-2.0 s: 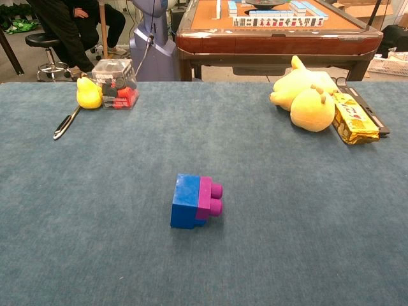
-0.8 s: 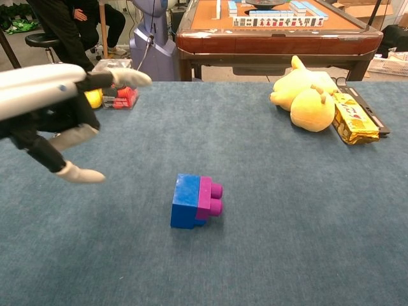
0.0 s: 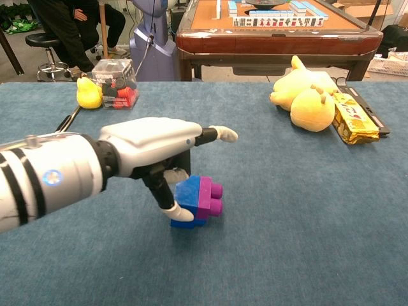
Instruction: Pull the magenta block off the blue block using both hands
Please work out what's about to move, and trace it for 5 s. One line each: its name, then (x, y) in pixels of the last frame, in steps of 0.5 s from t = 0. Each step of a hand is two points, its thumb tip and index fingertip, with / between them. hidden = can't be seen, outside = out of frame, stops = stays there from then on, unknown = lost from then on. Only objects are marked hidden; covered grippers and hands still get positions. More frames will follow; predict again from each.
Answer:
blue toy block: (187, 201) (187, 201) (186, 200) (184, 196) (183, 195) (183, 195) (183, 195) (181, 197) (183, 191) (200, 154) (211, 121)
magenta toy block: (209, 198) (209, 198) (207, 198) (203, 197) (201, 198) (201, 198) (201, 198) (200, 199) (203, 191) (220, 148) (229, 109)
left robot hand: (193, 218)/(237, 138) (191, 223)/(232, 149) (186, 216)/(223, 146) (176, 208)/(214, 143) (172, 207)/(209, 150) (173, 208)/(204, 163) (171, 209)/(197, 171) (169, 211)/(193, 174) (173, 206)/(192, 168) (195, 169)/(201, 131) (210, 135)/(205, 98)

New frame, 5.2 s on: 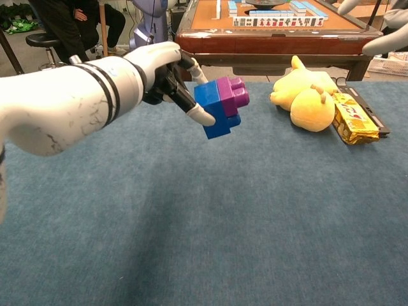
blue toy block: (215, 109) (214, 86) (216, 79) (217, 77) (217, 78) (218, 76) (215, 78) (216, 79) (216, 81) (214, 82) (207, 92)
magenta toy block: (232, 95) (230, 67) (232, 60) (233, 58) (232, 59) (233, 57) (231, 59) (231, 60) (230, 61) (233, 63) (248, 68)
left robot hand: (214, 122)/(207, 87) (215, 97)/(201, 64) (217, 90)/(202, 56) (218, 87)/(203, 53) (218, 89)/(203, 54) (219, 87)/(204, 53) (216, 88)/(201, 54) (217, 90)/(202, 56) (216, 92)/(202, 57) (213, 94)/(199, 60) (205, 104)/(193, 70)
right robot hand: (363, 50)/(339, 12) (311, 48)/(291, 17) (279, 47)/(265, 18) (254, 52)/(244, 26) (241, 59)/(234, 33) (234, 62)/(228, 37) (229, 64)/(224, 41) (225, 67)/(221, 44) (222, 68)/(218, 46) (225, 69)/(221, 48) (242, 74)/(236, 53)

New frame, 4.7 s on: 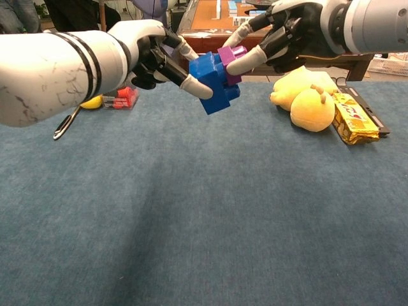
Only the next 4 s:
blue toy block: (214, 83) (203, 98) (192, 122) (189, 154) (187, 176) (182, 183) (178, 184) stops
magenta toy block: (235, 64) (256, 71) (282, 93) (299, 129) (303, 151) (297, 174) (293, 189) stops
left robot hand: (212, 94)/(197, 61) (201, 110)/(190, 76) (188, 137)/(186, 97) (182, 169)/(188, 129) (179, 192)/(187, 152) (171, 194)/(183, 137) (139, 180)/(155, 107) outside outside
right robot hand: (228, 69)/(223, 49) (251, 78)/(244, 56) (281, 105)/(268, 78) (300, 145)/(283, 117) (306, 168)/(285, 140) (314, 165)/(286, 122) (341, 147)/(309, 91) outside outside

